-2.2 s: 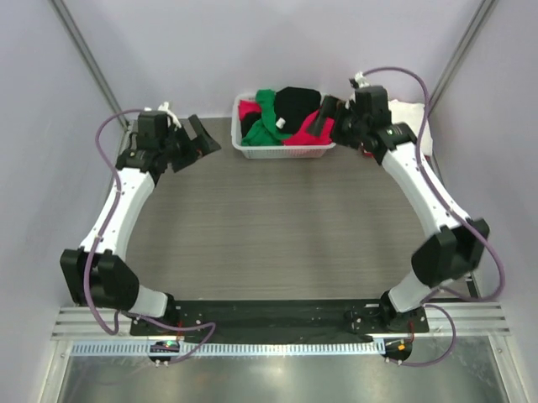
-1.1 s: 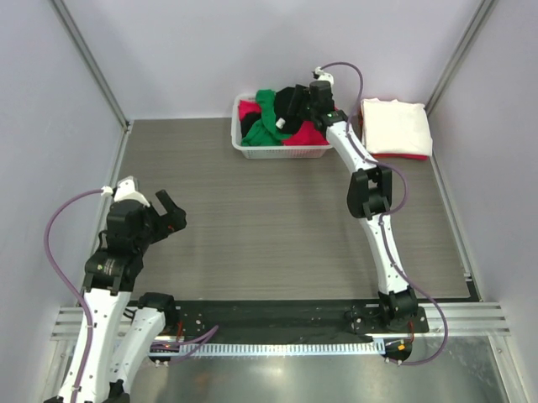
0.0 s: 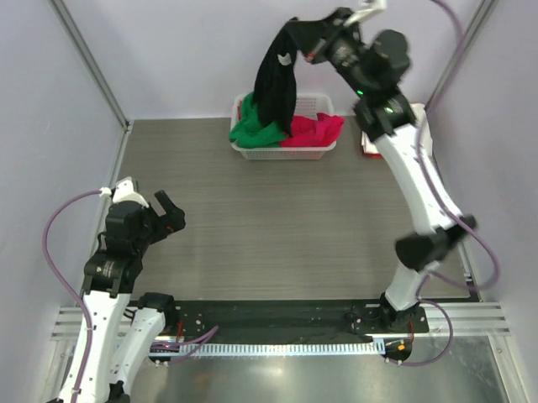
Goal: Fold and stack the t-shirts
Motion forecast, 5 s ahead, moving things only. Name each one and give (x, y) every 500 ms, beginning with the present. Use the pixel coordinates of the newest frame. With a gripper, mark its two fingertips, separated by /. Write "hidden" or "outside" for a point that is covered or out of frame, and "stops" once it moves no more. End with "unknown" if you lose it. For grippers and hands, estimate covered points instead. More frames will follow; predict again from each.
black t-shirt: (277, 82) (311, 162) (304, 195) (308, 205) (311, 223) (309, 238) stops
green t-shirt: (255, 126) (241, 164) (241, 171) (242, 172) (219, 151) (192, 120) (231, 128) (231, 130) (231, 130) (232, 130) (247, 111)
robot's left gripper: (153, 223)/(182, 211) (153, 223)/(182, 210) (169, 220)/(196, 206) (203, 194)/(223, 180) (211, 168)/(211, 168) (185, 19)/(185, 18) (292, 93)/(304, 78) (191, 75)/(209, 54) (171, 163)/(184, 143) (178, 158)/(188, 137) (215, 122)/(215, 122)
robot's right gripper: (290, 23)/(291, 23) (372, 175)/(392, 197) (308, 185)/(333, 194) (306, 215)/(331, 221) (315, 240)/(340, 249) (298, 262)/(325, 267) (296, 262)/(323, 268) (293, 262)/(320, 266) stops

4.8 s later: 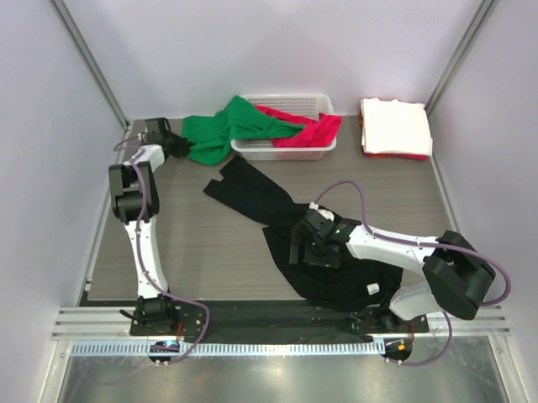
black t-shirt: (309, 243) (309, 243) (309, 243) (309, 243) (310, 243) (311, 234) (303, 210) (276, 200) (262, 195) stops
green t-shirt: (234, 129) (266, 99) (318, 121) stops
robot's left gripper: (194, 145)/(195, 144) (274, 44)/(274, 44) (284, 119)/(295, 101) (198, 106)/(219, 88) (207, 199)/(228, 184) (222, 192)/(222, 192) (183, 195)/(183, 195) (172, 165)/(172, 165) (169, 175)/(189, 158) (137, 204)/(155, 181) (146, 221)/(159, 198)
robot's right gripper: (291, 263)/(319, 266) (291, 264)/(319, 266) (291, 263)/(319, 266) (304, 222)/(333, 228) (331, 225)/(359, 235) (330, 234)/(357, 243) (324, 188)/(351, 192) (264, 222)/(290, 216) (244, 231)/(268, 224) (236, 237)/(255, 230) (244, 229)/(246, 229)

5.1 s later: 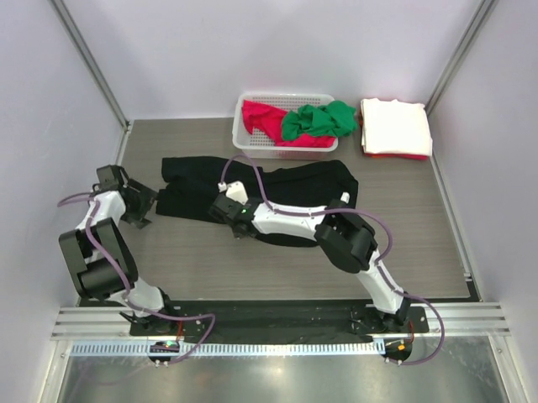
black t-shirt: (265, 197) (263, 200) (263, 200) (263, 200) (263, 200) (267, 190) (281, 177) (307, 190) (316, 230) (279, 251) (251, 254)
robot's left gripper: (150, 220)/(160, 201) (150, 204)/(155, 192) (159, 194)/(164, 185) (162, 196)/(166, 188) (163, 200)/(166, 197) (153, 183)/(154, 183) (155, 174)/(155, 174) (123, 145)/(123, 145) (37, 186)/(37, 186) (126, 153)/(126, 152) (136, 206)/(153, 180)
robot's right gripper: (247, 229)/(248, 229) (281, 235)/(281, 235) (284, 242)/(284, 242) (287, 246)/(288, 246) (289, 248)/(289, 248) (303, 223)/(304, 223) (375, 139)/(375, 139) (431, 126)/(431, 126) outside (369, 72)/(369, 72) (339, 152)/(371, 155)

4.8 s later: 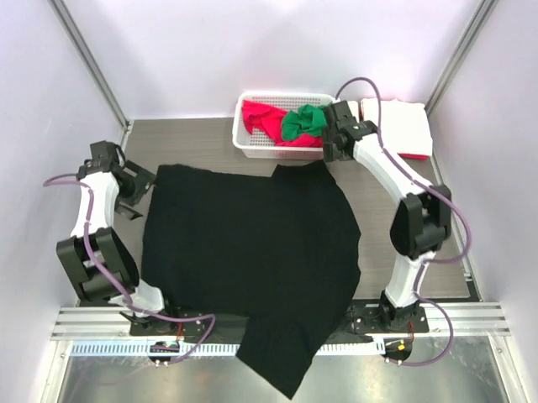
black t-shirt: (252, 256) (250, 252) (254, 252) (275, 230) (276, 229) (276, 229) (280, 217) (282, 210) stops
robot's left gripper: (143, 213)/(158, 188) (146, 222)/(163, 198) (157, 233)/(174, 212) (179, 220)/(193, 199) (161, 216)/(176, 191) (171, 250)/(185, 227) (189, 229)/(205, 210) (184, 224)/(201, 204) (167, 271)/(181, 248) (170, 258)/(176, 247) (173, 248)/(175, 245)
robot's right gripper: (336, 157)/(365, 154) (301, 189)/(326, 196) (316, 196)/(340, 205) (332, 167)/(355, 175) (336, 157)/(364, 163) (332, 232)/(359, 241) (336, 211)/(362, 219) (349, 197)/(376, 204) (350, 233)/(377, 248) (331, 263)/(356, 275) (336, 276)/(345, 282)

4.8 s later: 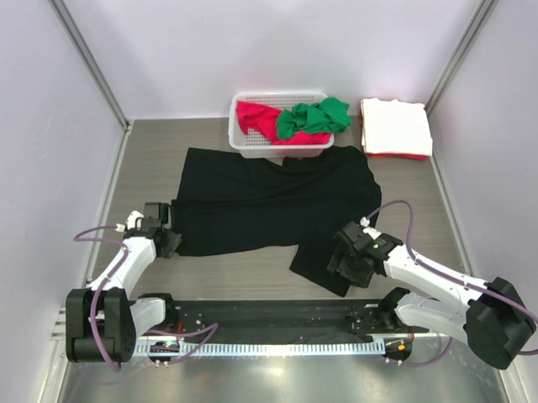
black t-shirt: (282, 210) (281, 207) (280, 209) (280, 219) (281, 224) (281, 224) (279, 222) (276, 218) (274, 201) (273, 216) (279, 240)
robot's left gripper: (172, 250)/(175, 245) (174, 245)/(174, 244) (165, 232)/(165, 232) (154, 247)/(154, 246) (164, 250)/(164, 249) (161, 248)/(171, 232) (159, 252)/(170, 228) (176, 277)/(184, 259) (175, 218)/(175, 218) (176, 262)/(176, 262) (159, 278)/(171, 249)
robot's right gripper: (330, 272)/(350, 283) (342, 279)/(342, 279) (361, 254)/(361, 254) (386, 249)/(387, 249) (372, 237)/(372, 237) (343, 193)/(366, 201) (358, 226)/(380, 240) (364, 257)/(374, 267) (370, 196)/(370, 196) (379, 243)/(379, 243) (374, 244)/(394, 264)

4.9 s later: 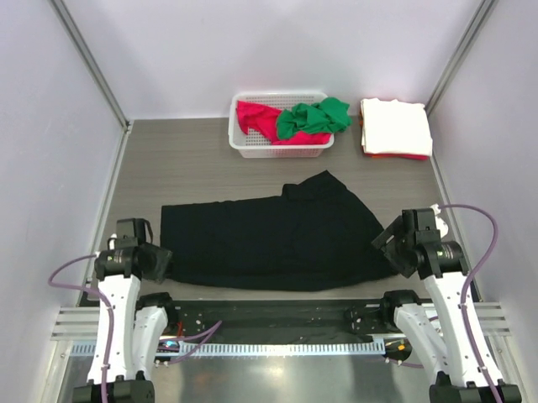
black t-shirt: (279, 239) (281, 248) (281, 249) (281, 249) (281, 249) (280, 248) (278, 247) (278, 245) (274, 231) (273, 225) (276, 240)
robot's left gripper: (167, 273)/(173, 260) (146, 245)/(164, 216) (160, 218)/(182, 199) (157, 218)/(179, 199) (158, 221)/(179, 202) (161, 227)/(180, 210) (159, 220)/(171, 209) (166, 208)/(168, 206) (163, 192)/(164, 192) (161, 185)/(161, 185) (157, 211)/(157, 211)
robot's right gripper: (374, 245)/(392, 263) (360, 224)/(377, 240) (331, 174)/(342, 181) (329, 181)/(339, 186) (328, 184)/(339, 190) (325, 185)/(330, 187) (328, 185)/(328, 185) (329, 180)/(329, 180) (333, 163)/(334, 163) (344, 181)/(344, 181) (352, 220)/(352, 220)

